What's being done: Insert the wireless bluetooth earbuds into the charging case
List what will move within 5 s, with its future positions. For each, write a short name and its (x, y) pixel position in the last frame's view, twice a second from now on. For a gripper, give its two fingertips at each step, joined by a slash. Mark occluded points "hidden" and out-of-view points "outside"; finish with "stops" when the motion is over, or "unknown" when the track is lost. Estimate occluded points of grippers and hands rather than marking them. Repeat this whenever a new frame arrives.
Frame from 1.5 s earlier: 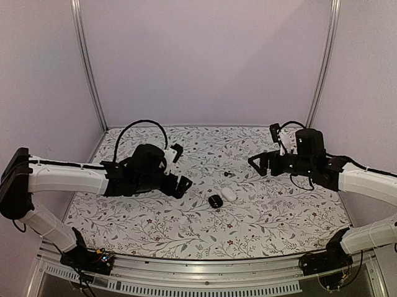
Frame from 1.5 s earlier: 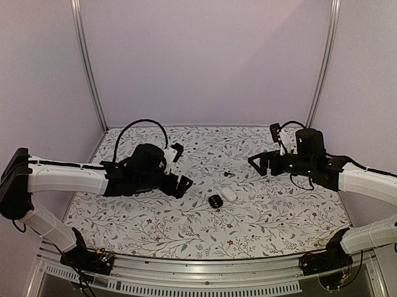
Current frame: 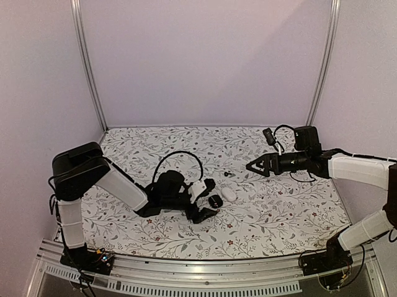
black charging case: (215, 201) (216, 201) (216, 201) (212, 204) (213, 203) (220, 214) (224, 223) (224, 226) (224, 228) (222, 224) (219, 175)
robot's left gripper: (208, 195)/(216, 214) (211, 197)/(218, 213) (213, 198)/(218, 208) (209, 200)/(213, 211) (212, 197)/(214, 212) (219, 208)/(218, 224) (225, 215)/(223, 232) (225, 218)/(222, 235) (226, 220)/(222, 237) (220, 207)/(218, 233) (189, 161)/(202, 195)
robot's right gripper: (247, 167)/(256, 164) (247, 168)/(256, 167) (247, 168)/(256, 167) (246, 169)/(253, 168) (240, 187)/(241, 186) (233, 207)/(232, 207) (230, 218)/(229, 217) (227, 226)/(226, 225) (226, 229)/(225, 228) (224, 225)/(224, 224) (222, 177)/(221, 175)

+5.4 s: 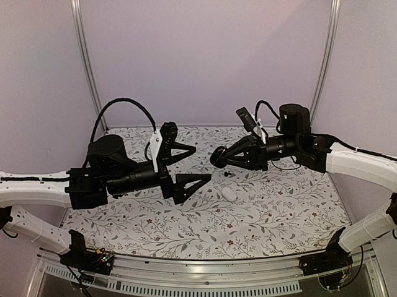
black charging case: (219, 157) (217, 163) (218, 163) (217, 167) (217, 168) (217, 168) (221, 147) (218, 139) stops
robot's left gripper: (195, 150)/(210, 177) (198, 154)/(212, 172) (196, 151)/(209, 166) (202, 155)/(211, 174) (207, 158)/(213, 169) (196, 156)/(204, 172) (198, 158)/(202, 175) (207, 153)/(211, 168) (215, 150)/(218, 162) (219, 149)/(222, 160) (220, 151)/(222, 158)
robot's right gripper: (222, 160)/(221, 157) (221, 166)/(219, 162) (221, 168)/(220, 164) (221, 172)/(220, 167) (221, 174)/(220, 169) (222, 174)/(221, 169) (226, 152)/(225, 148) (223, 144)/(221, 140) (222, 146)/(220, 142) (223, 149)/(220, 144) (224, 150)/(222, 145)

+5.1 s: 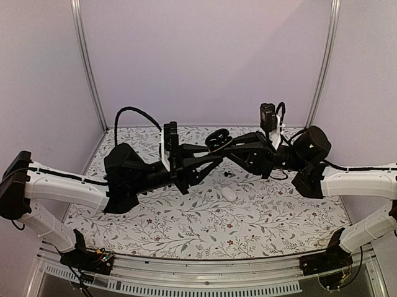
black charging case: (218, 142) (220, 150) (221, 159) (222, 166) (222, 168) (223, 167) (230, 162) (238, 158) (240, 162) stops
robot's left gripper: (220, 152)/(222, 159) (219, 159)/(220, 165) (218, 169)/(219, 175) (218, 173)/(218, 179) (218, 176)/(219, 181) (218, 175)/(219, 180) (215, 170)/(218, 185) (177, 162)/(187, 168) (159, 177)/(171, 180) (158, 182)/(170, 185) (157, 183)/(168, 185)
robot's right gripper: (224, 150)/(222, 145) (223, 161)/(220, 152) (224, 173)/(221, 163) (224, 178)/(221, 168) (225, 180)/(222, 169) (224, 179)/(223, 173) (228, 172)/(227, 167) (239, 169)/(240, 164) (240, 172)/(241, 167) stops

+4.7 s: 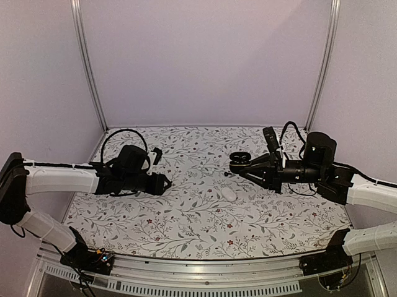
black charging case: (240, 163) (237, 163) (235, 165) (235, 165) (235, 165) (235, 165) stops
robot's left gripper: (158, 182)/(170, 184) (157, 183)/(168, 185) (157, 182)/(168, 184) (156, 181)/(168, 183) (156, 181)/(167, 182) (152, 183)/(163, 184) (152, 186)/(162, 187) (152, 189)/(163, 189) (154, 190)/(165, 191) (160, 190)/(168, 191) (168, 185)/(175, 186)
robot's right gripper: (240, 172)/(241, 167) (238, 174)/(239, 169) (236, 174)/(236, 169) (236, 174)/(236, 170) (236, 174)/(236, 170) (235, 174)/(236, 170) stops

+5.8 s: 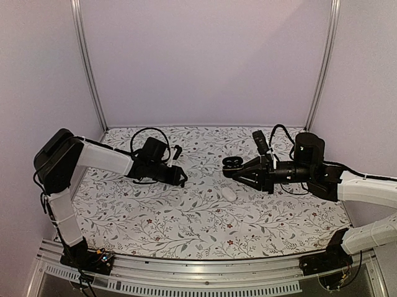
black earbud: (182, 184) hidden hidden hidden (186, 204) (187, 204) (188, 204) (187, 202) (186, 200) stops
robot's left gripper: (180, 178)/(187, 180) (178, 178)/(186, 180) (187, 183)/(194, 185) (195, 195)/(201, 199) (183, 188)/(189, 193) (184, 209)/(189, 211) (187, 210)/(194, 212) (185, 198)/(193, 199) (181, 193)/(189, 195) stops

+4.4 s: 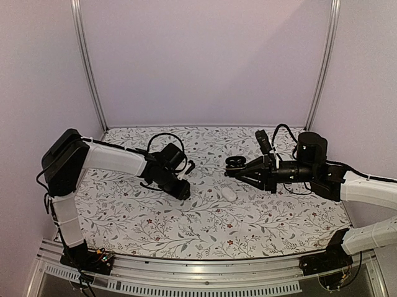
black charging case: (236, 166) (236, 167) (236, 167) (236, 167) (236, 167) (236, 167) (237, 163) (238, 157) (237, 152) (232, 153) (229, 152)
black earbud: (185, 198) (185, 198) (185, 198) (185, 198) (185, 198) (185, 198) (179, 188) (176, 160) (184, 136) (202, 140) (211, 144)
robot's left gripper: (181, 193)/(189, 197) (185, 193)/(192, 198) (186, 193)/(191, 197) (186, 193)/(191, 197) (185, 194)/(190, 198) (187, 195)/(189, 197) (183, 188)/(185, 189) (178, 156)/(181, 157) (179, 124)/(181, 126) (201, 132)/(203, 135) (211, 135)/(213, 138)
robot's right gripper: (236, 175)/(237, 171) (236, 175)/(237, 171) (237, 176)/(237, 172) (237, 176)/(237, 172) (237, 176)/(237, 172) (237, 176)/(237, 172) (237, 174)/(238, 170) (238, 165)/(239, 161) (237, 160)/(238, 155) (231, 162)/(232, 156) (228, 162)/(228, 155)

